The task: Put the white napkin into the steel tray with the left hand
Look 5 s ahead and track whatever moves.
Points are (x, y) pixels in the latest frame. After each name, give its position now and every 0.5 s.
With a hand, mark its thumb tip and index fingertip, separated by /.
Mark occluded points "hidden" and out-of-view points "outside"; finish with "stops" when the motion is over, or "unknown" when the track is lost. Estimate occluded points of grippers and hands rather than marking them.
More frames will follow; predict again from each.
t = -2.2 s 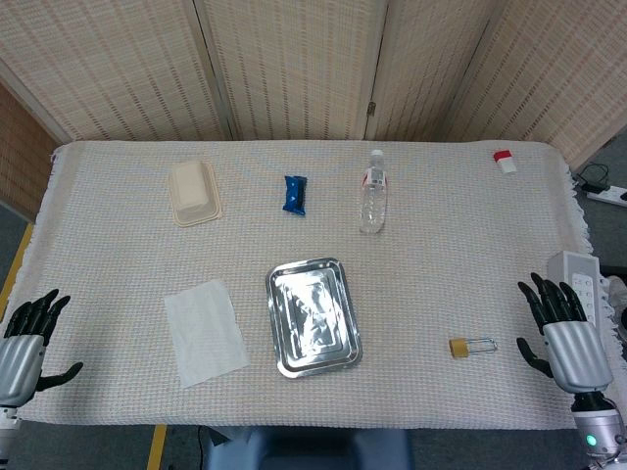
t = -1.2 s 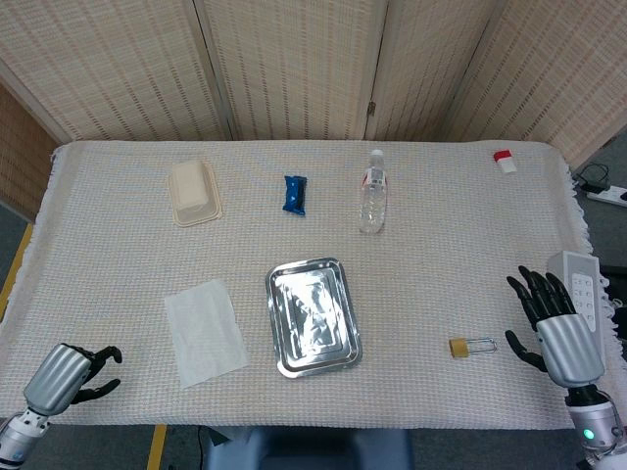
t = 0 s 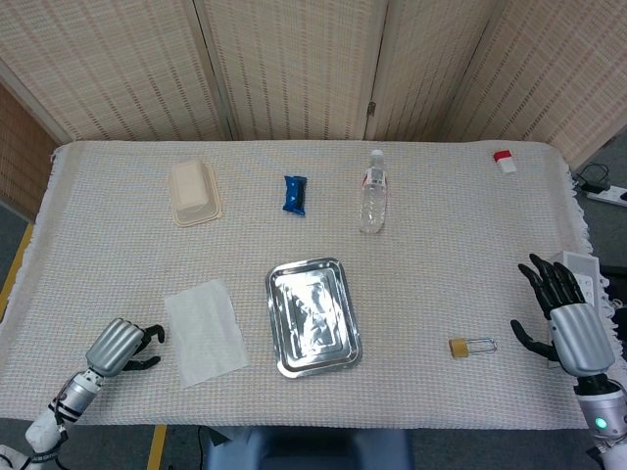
white napkin: (205, 333) (205, 333) (207, 331) (200, 324) (195, 314) (214, 297) (270, 298) (294, 307) (290, 317) (300, 321) (308, 318)
left robot hand: (159, 358)/(162, 341) (171, 350)/(172, 332) (177, 338)/(182, 332) (171, 321)/(178, 319) (170, 302)/(177, 302) (205, 281)/(211, 281) (267, 283)/(272, 282) (283, 298)/(288, 298) (270, 318)/(274, 318) (276, 322)/(280, 322) (277, 318)/(290, 304)
right robot hand: (513, 321)/(519, 264) (520, 317)/(530, 259) (523, 315)/(533, 259) (522, 317)/(531, 260) (521, 320)/(531, 262) (524, 325)/(535, 265) (530, 330)/(544, 269) (535, 337)/(551, 276) (542, 351)/(560, 288) (548, 356)/(569, 291) (551, 353)/(574, 288)

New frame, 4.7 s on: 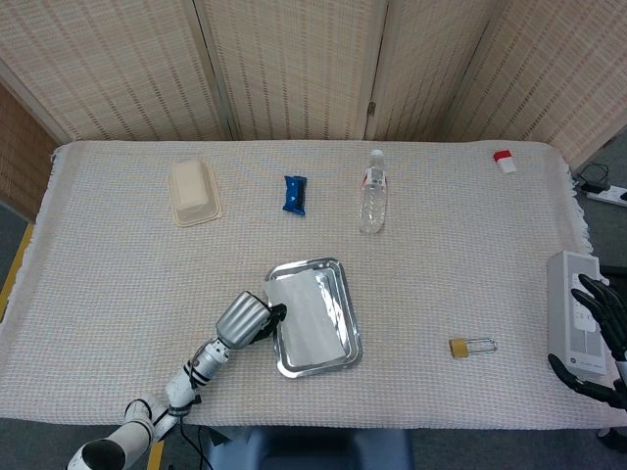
left robot hand: (279, 318)/(283, 318) (276, 318)/(294, 294) (275, 317)/(297, 286) (272, 315)/(299, 284) (259, 309)/(285, 279) (255, 339)/(277, 323) (261, 348)/(283, 334) (265, 354)/(286, 341) (268, 356)/(288, 344) (276, 356)/(296, 344) (276, 351)/(296, 339)
right robot hand: (550, 355)/(572, 290) (551, 352)/(575, 287) (546, 354)/(567, 289) (544, 358)/(564, 295) (539, 361)/(555, 298) (537, 362)/(555, 299) (535, 363)/(552, 299) (538, 365)/(556, 300) (542, 364)/(562, 300) (544, 360)/(565, 297) (545, 358)/(567, 295)

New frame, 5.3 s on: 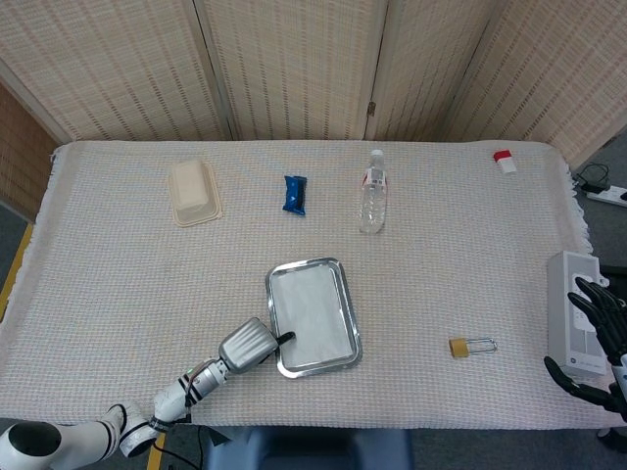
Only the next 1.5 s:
left robot hand: (274, 348)/(294, 335) (269, 344)/(292, 330) (197, 323)/(220, 300) (60, 346)/(71, 305)
right robot hand: (546, 357)/(568, 294) (543, 357)/(564, 293) (531, 354)/(546, 291) (508, 351)/(511, 292)

